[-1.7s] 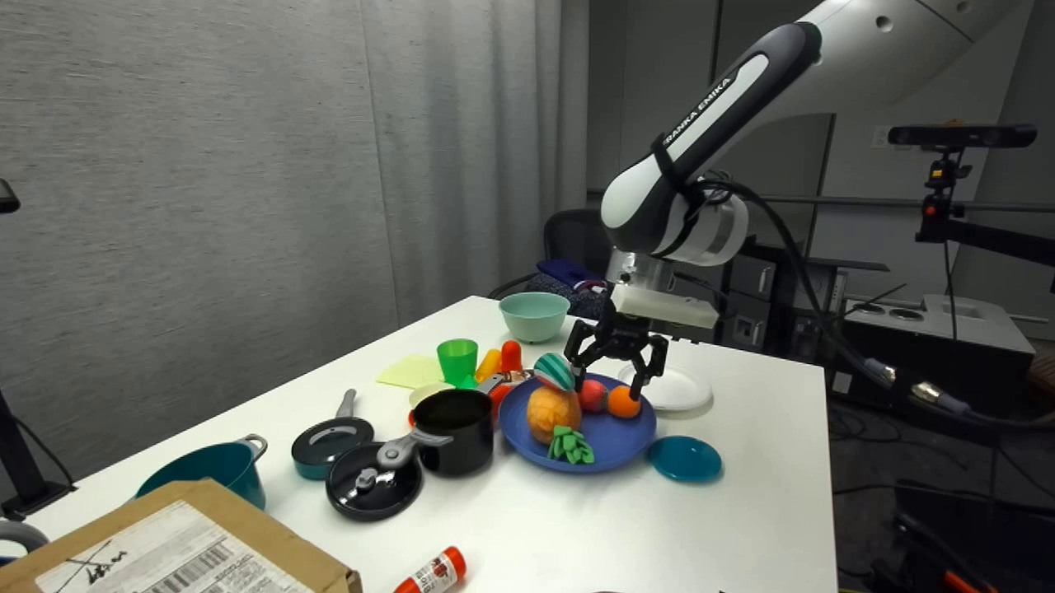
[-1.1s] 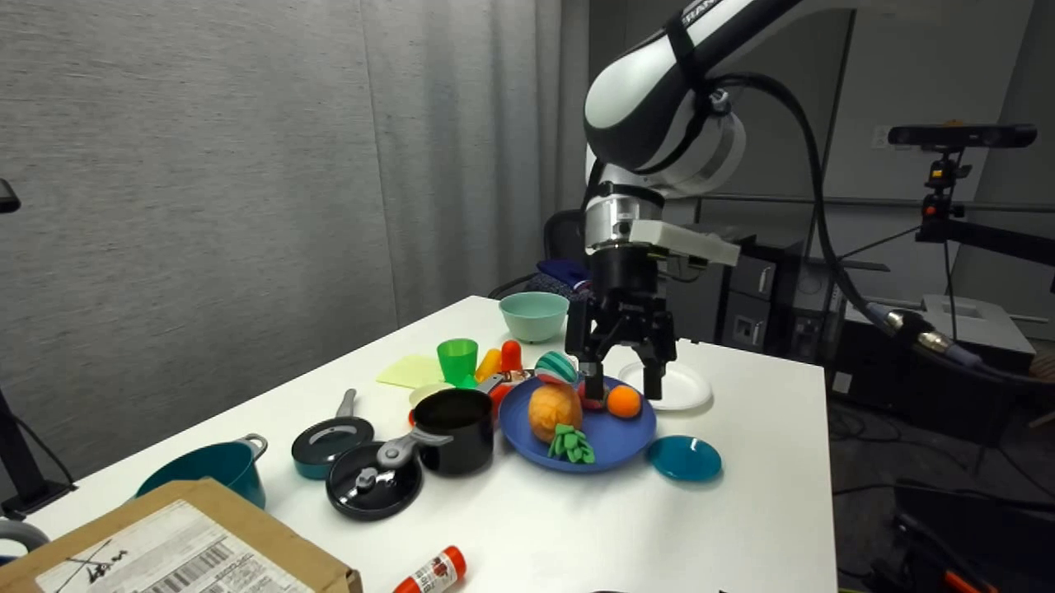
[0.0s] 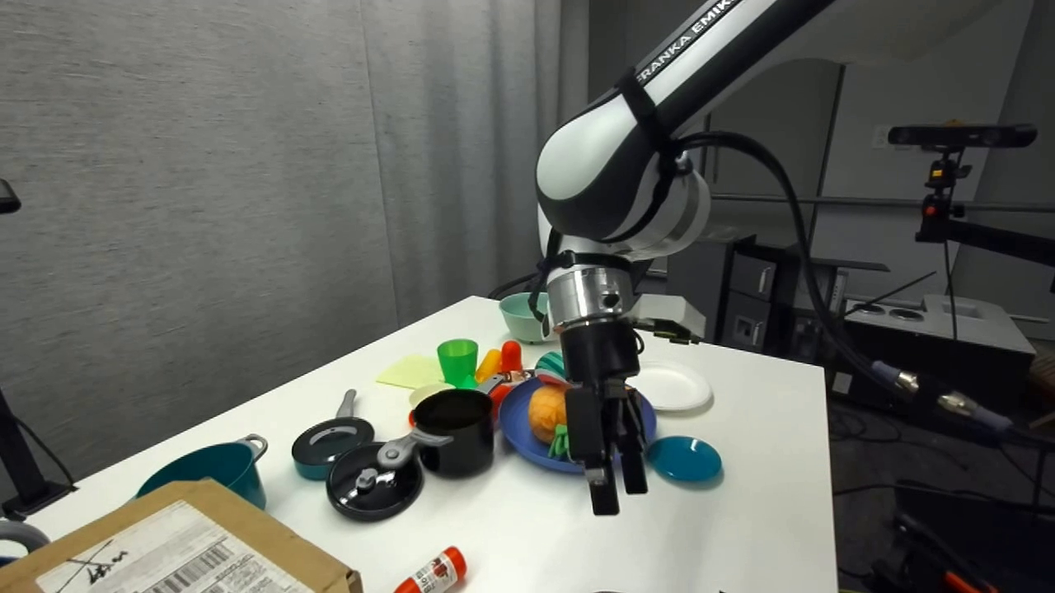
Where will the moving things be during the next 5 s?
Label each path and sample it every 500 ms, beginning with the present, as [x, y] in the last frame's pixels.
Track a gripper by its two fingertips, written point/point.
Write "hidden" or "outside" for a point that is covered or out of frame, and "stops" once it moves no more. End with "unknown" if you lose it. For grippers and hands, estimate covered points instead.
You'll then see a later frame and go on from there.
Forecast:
plush watermelon slice: [557, 372] [555, 370] [544, 356] stops
gripper: [639, 493]/[612, 514] [605, 507]/[572, 506] [612, 545]/[591, 528] [610, 543]/[589, 526] [610, 543]/[589, 526] [610, 543]/[589, 526] [606, 515]/[589, 502] [587, 439]/[574, 442] [563, 380]/[544, 382] stops

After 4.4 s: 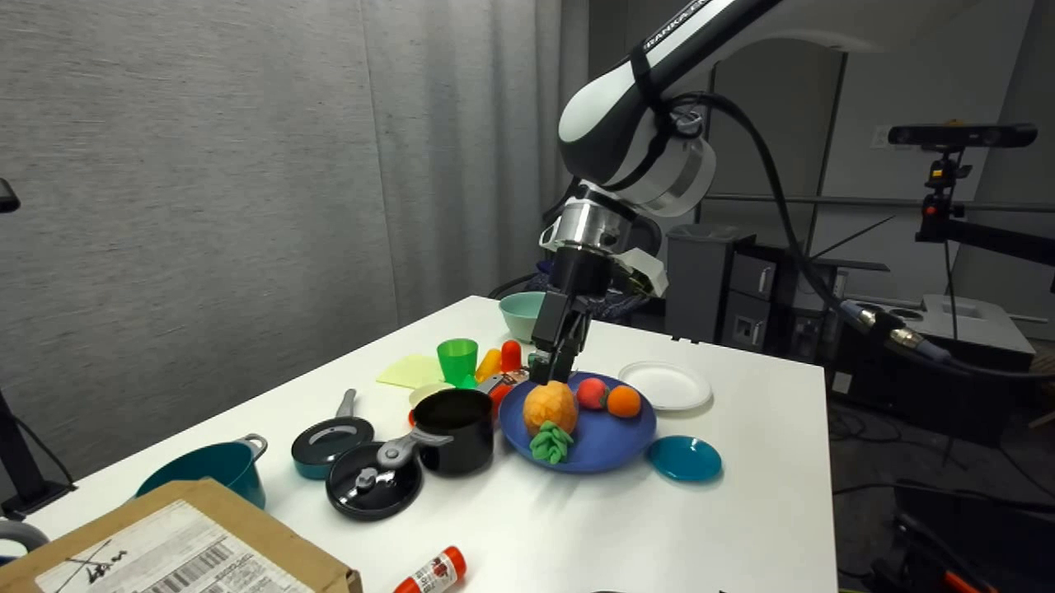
plush watermelon slice: [549, 362] [549, 362] [549, 362] [549, 362] [549, 362] [549, 362] [547, 362] [546, 361] [526, 343] [538, 329] [583, 359]
gripper: [562, 382]/[542, 385] [561, 383]/[542, 385] [562, 359]/[533, 365] [594, 333]/[557, 343] [581, 329]/[545, 340] [578, 333]/[541, 343] [564, 352]/[528, 361] [554, 359]/[539, 364] [531, 345]/[527, 347] [530, 321]/[526, 322] [611, 357]/[608, 359]

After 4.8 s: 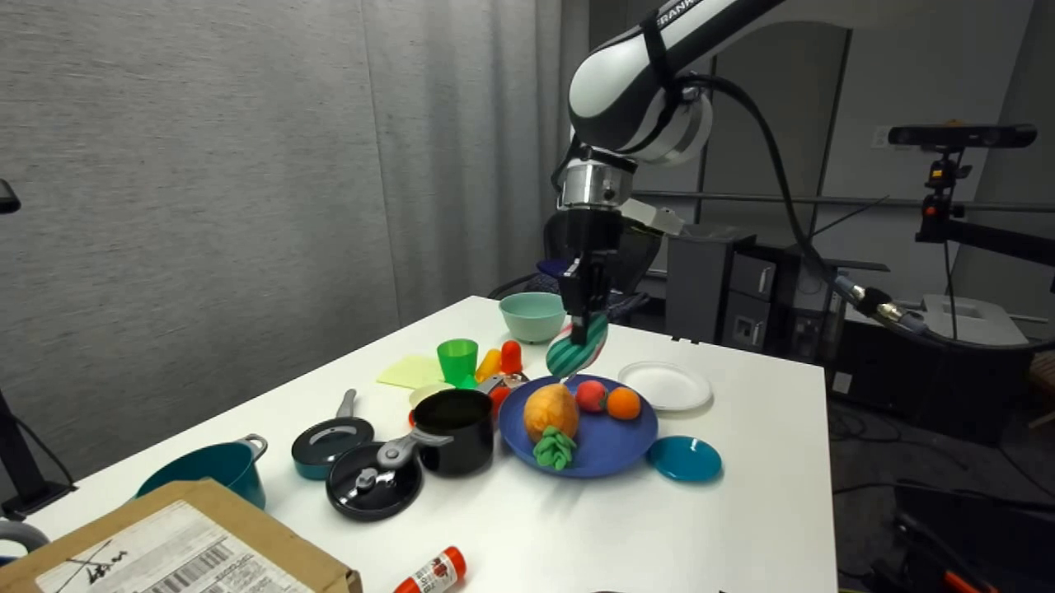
plush watermelon slice: [577, 346] [592, 378] [608, 411] [619, 437] [616, 439] [613, 441] hidden hidden hidden hidden hidden
gripper: [582, 342]/[579, 342] [636, 395]/[634, 398] [629, 405]/[617, 422] [617, 400]/[598, 423] [578, 442]/[565, 451] [577, 474]/[570, 485] [578, 475]/[570, 485] outside outside outside outside

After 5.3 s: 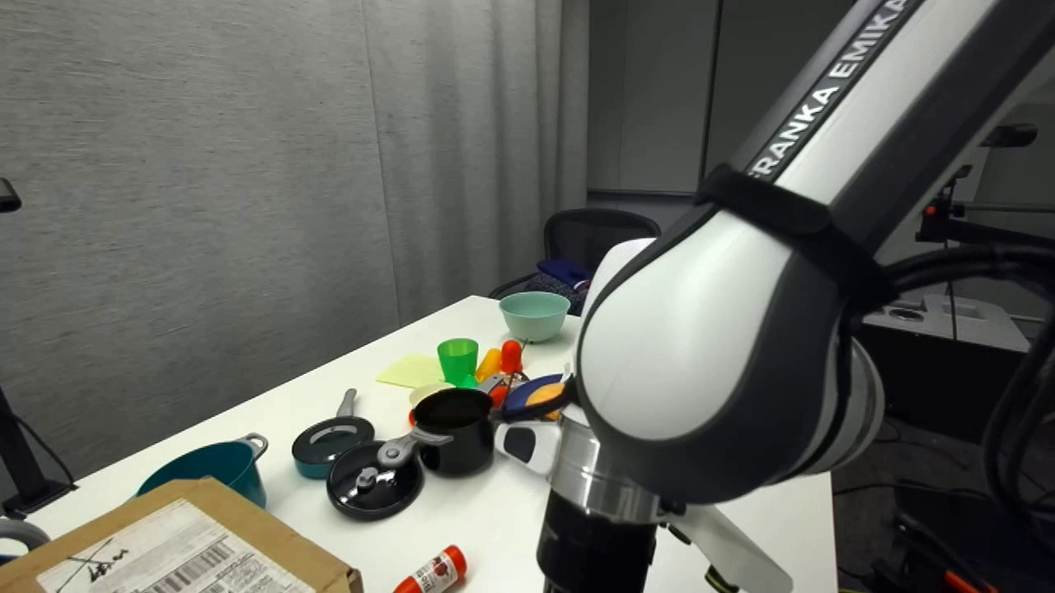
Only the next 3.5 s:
purple plush fruit: hidden [559, 464] [571, 484] [570, 431] [590, 410] [606, 409] stops
gripper: outside [552, 484]/[549, 496] [582, 482]/[578, 490] [570, 431]/[564, 438] [605, 398]/[596, 403] [620, 394]/[590, 411] [611, 407]/[571, 428] unknown

